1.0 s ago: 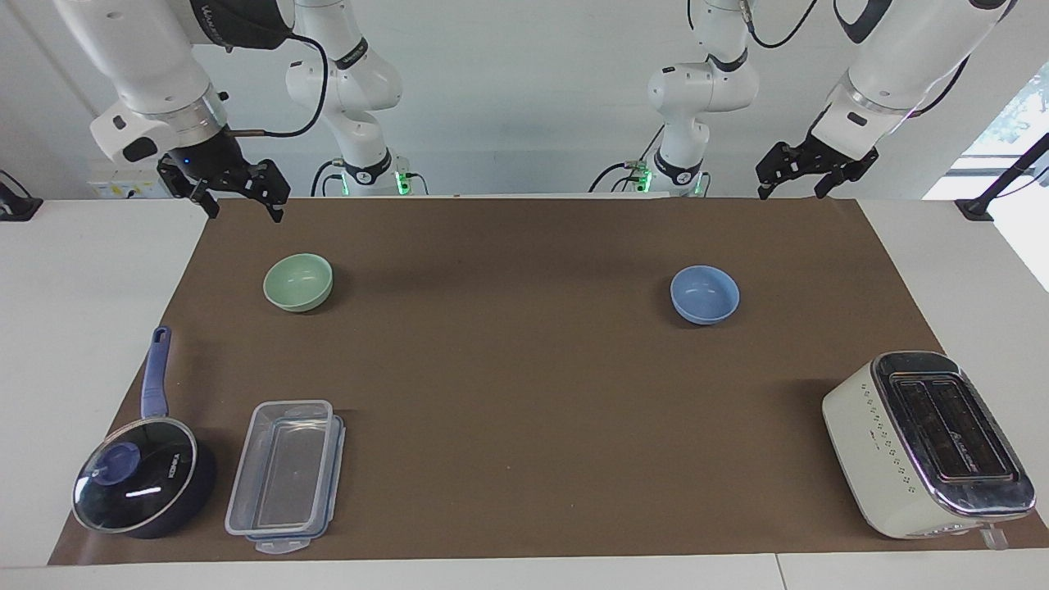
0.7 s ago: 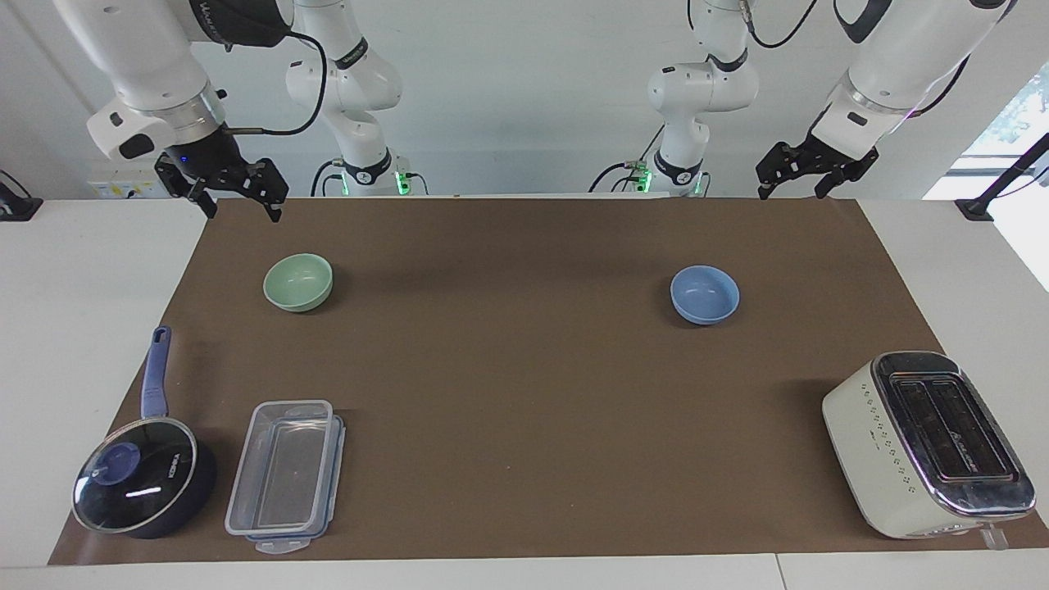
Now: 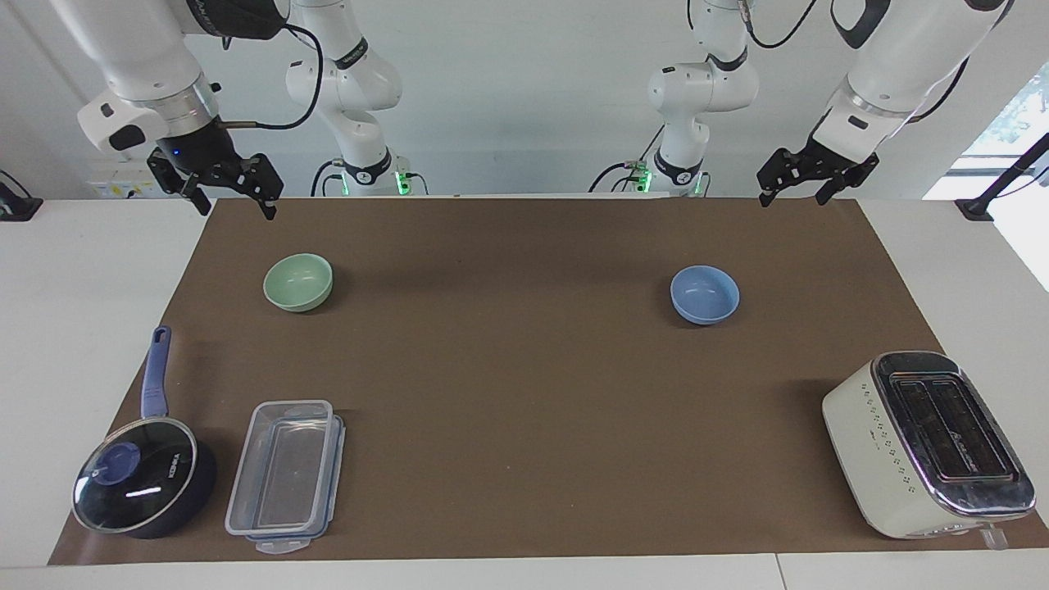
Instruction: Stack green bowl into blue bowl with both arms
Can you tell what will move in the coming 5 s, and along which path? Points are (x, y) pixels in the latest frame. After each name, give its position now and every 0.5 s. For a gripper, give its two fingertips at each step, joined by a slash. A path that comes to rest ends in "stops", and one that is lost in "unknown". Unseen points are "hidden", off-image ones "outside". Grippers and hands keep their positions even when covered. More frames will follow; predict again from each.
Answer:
green bowl: (298, 284) (298, 284) (298, 284) (298, 284) (298, 284) (298, 284) (301, 284) (291, 285) (284, 264) (314, 245) (394, 250)
blue bowl: (705, 295) (705, 295) (705, 295) (705, 295) (702, 294) (695, 292) (581, 281) (531, 288) stops
robot's left gripper: (767, 202)/(820, 200) (737, 254)/(784, 252) (717, 281)/(760, 282) (712, 293)/(753, 295) (718, 296)/(744, 298) (725, 295)/(727, 295) (613, 284)/(615, 285) (558, 291)/(560, 291) (548, 293)/(564, 294) (591, 274)/(635, 275) (744, 259)/(790, 258)
robot's right gripper: (209, 210)/(269, 215) (207, 210)/(268, 215) (198, 231)/(255, 235) (210, 243)/(259, 246) (226, 265)/(270, 267) (245, 282)/(284, 283) (270, 287)/(277, 287) (261, 286)/(263, 286) (253, 270)/(255, 270) (256, 242)/(258, 242) (352, 247)/(354, 248)

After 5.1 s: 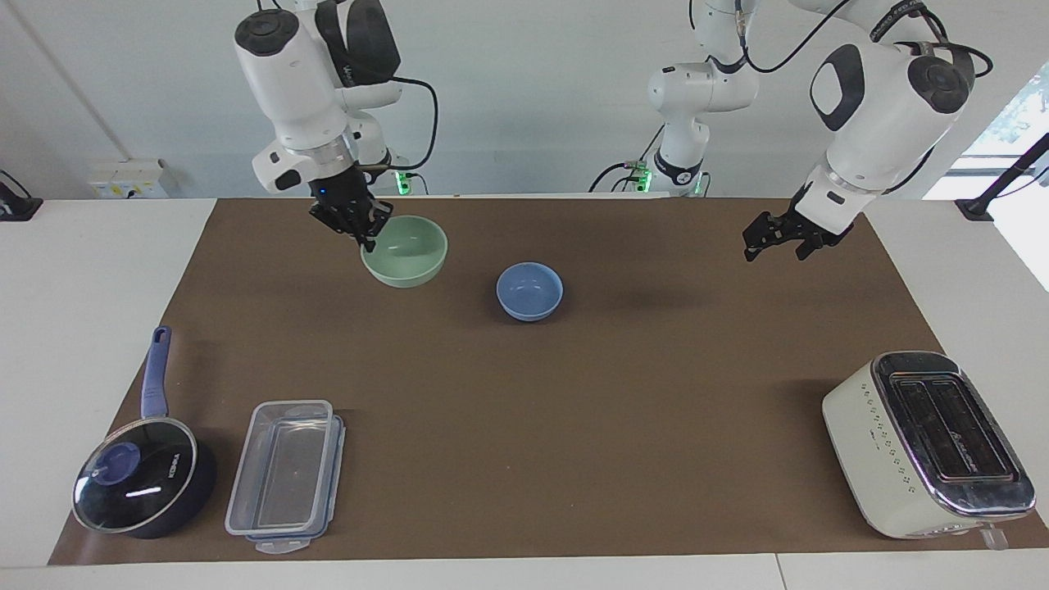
green bowl: (405, 251) (499, 267) (529, 288) stops
robot's left gripper: (751, 257)/(799, 255) (787, 214)/(840, 210) (791, 210)/(843, 206) stops
robot's right gripper: (368, 248)/(370, 248) (464, 268)/(466, 268) (498, 289)/(500, 289) (497, 281)/(499, 281) (500, 281)/(502, 281) (475, 280)/(509, 279) (356, 265)/(402, 270) (263, 238)/(316, 244) (239, 227)/(296, 234) (257, 229)/(314, 234) (255, 230)/(313, 236)

